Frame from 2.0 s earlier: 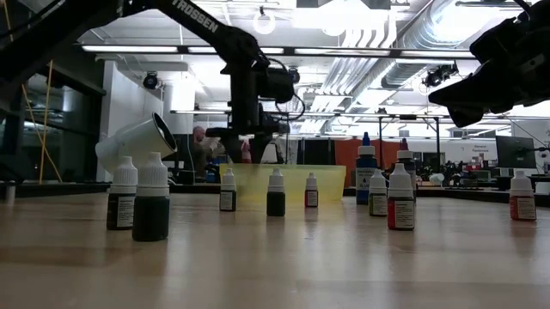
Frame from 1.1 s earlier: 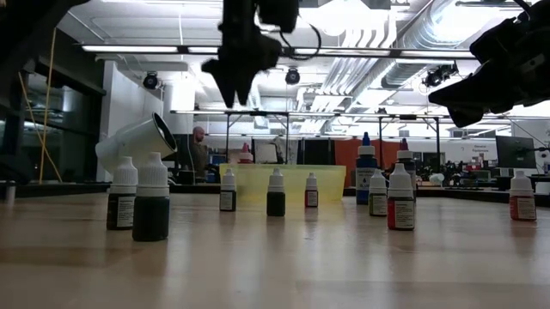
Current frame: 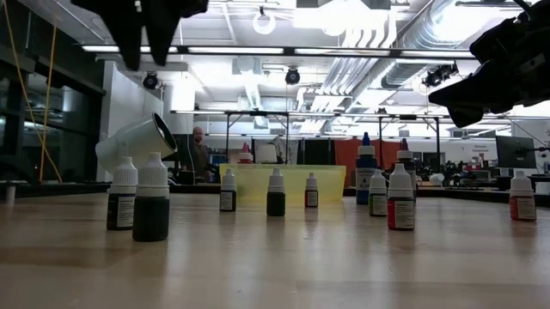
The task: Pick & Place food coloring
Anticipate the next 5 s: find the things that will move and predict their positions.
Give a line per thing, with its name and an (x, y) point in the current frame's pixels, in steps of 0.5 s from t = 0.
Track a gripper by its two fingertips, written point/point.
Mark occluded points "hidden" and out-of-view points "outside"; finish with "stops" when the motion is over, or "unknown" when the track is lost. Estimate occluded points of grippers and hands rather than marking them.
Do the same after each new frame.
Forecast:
small dark dropper bottle with label: (122, 194) (122, 194) (122, 194) (129, 195) (132, 195) (132, 195) (132, 195) (136, 191) (148, 178) (214, 56) (244, 69)
robot's left gripper: (136, 71)/(159, 66) (126, 119)/(161, 106) (108, 162)/(154, 151) (123, 182)/(172, 174) (110, 183)/(160, 176) (108, 184)/(157, 178) (110, 187)/(152, 182) (134, 185)/(144, 183) (150, 159)/(157, 158) (215, 52)/(220, 51) (244, 70)/(247, 69)

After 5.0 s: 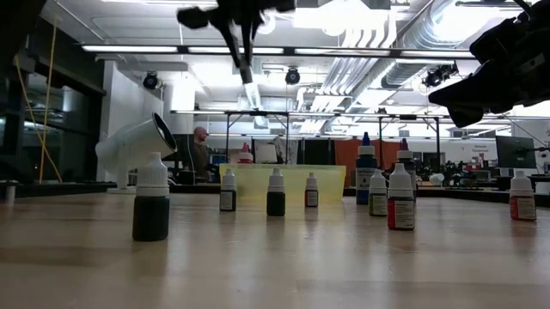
small dark dropper bottle with label: (244, 69) (262, 127) (256, 159) (257, 169) (259, 177) (261, 184) (263, 187) stops
robot's left gripper: (244, 70)/(247, 69) (259, 127)/(262, 127) (253, 152)/(256, 152) (255, 157)/(257, 157) (255, 167)/(257, 167) (254, 178)/(257, 178) (252, 179)/(260, 180) (253, 179)/(261, 180) (256, 175)/(265, 175) (270, 147)/(278, 146) (257, 104)/(265, 103)

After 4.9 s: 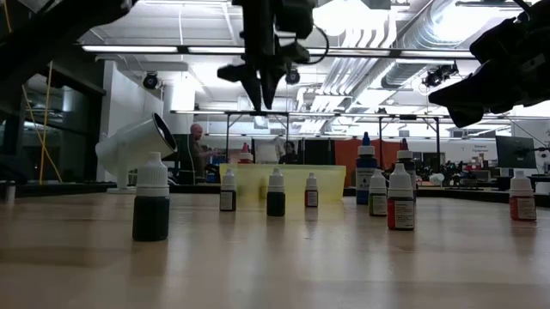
dark green dropper bottle: (151, 197) (151, 197) (151, 197) (151, 197) (151, 197) (151, 197) (151, 197) (152, 198) (169, 179) (241, 106) (281, 119)
robot's left gripper: (258, 111)/(266, 110) (264, 80)/(274, 77) (221, 83)/(239, 81) (192, 105)/(217, 103) (166, 154)/(228, 150) (122, 184)/(197, 187) (134, 194)/(188, 197) (137, 194)/(162, 196) (163, 175)/(176, 175) (249, 97)/(257, 94) (277, 119)/(281, 117)

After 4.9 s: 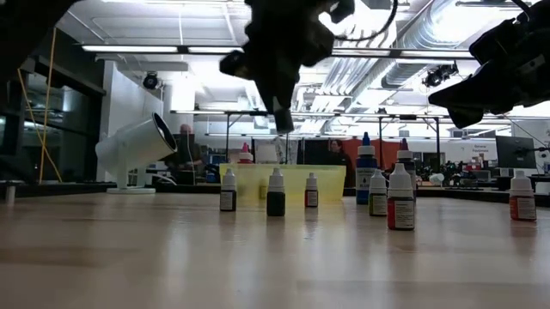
dark green dropper bottle: (282, 116) (276, 134) (265, 141) (254, 148) (245, 165) (246, 178) (246, 185) (245, 188) stops
robot's left gripper: (276, 113)/(281, 111) (271, 133)/(274, 131) (261, 140)/(263, 139) (250, 146)/(252, 145) (242, 160)/(245, 160) (246, 170)/(249, 170) (246, 181)/(248, 181) (251, 183)/(253, 183) (248, 183)/(250, 183) (246, 183)/(250, 183) (254, 169)/(259, 169)

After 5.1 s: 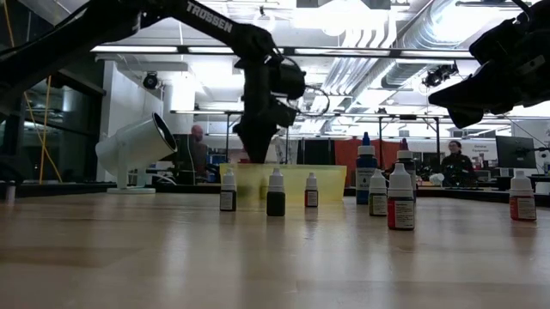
robot's left gripper: (256, 164)/(261, 164) (266, 137)/(270, 135) (268, 124)/(275, 119) (268, 109)/(276, 102) (239, 125)/(255, 125) (222, 140)/(240, 145) (225, 146)/(245, 147) (218, 174)/(239, 177) (218, 183)/(239, 185) (220, 189)/(237, 191) (230, 181)/(234, 181)

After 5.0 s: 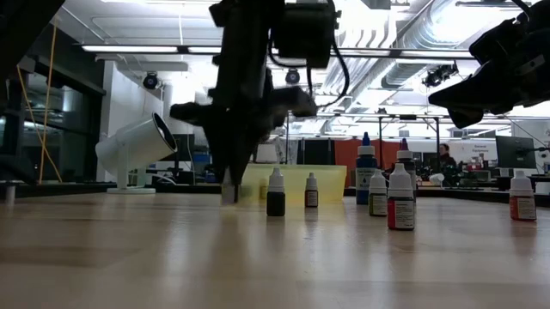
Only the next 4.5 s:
small dark dropper bottle with label: (229, 184) (262, 125) (261, 120) (255, 125) (254, 143) (259, 162) (262, 172) (263, 180) (262, 184) (261, 185)
robot's left gripper: (230, 181)/(234, 181) (259, 121)/(263, 120) (261, 117)/(265, 116) (253, 124)/(255, 124) (251, 138)/(252, 138) (256, 155)/(258, 155) (260, 162)/(262, 162) (260, 172)/(263, 173) stops

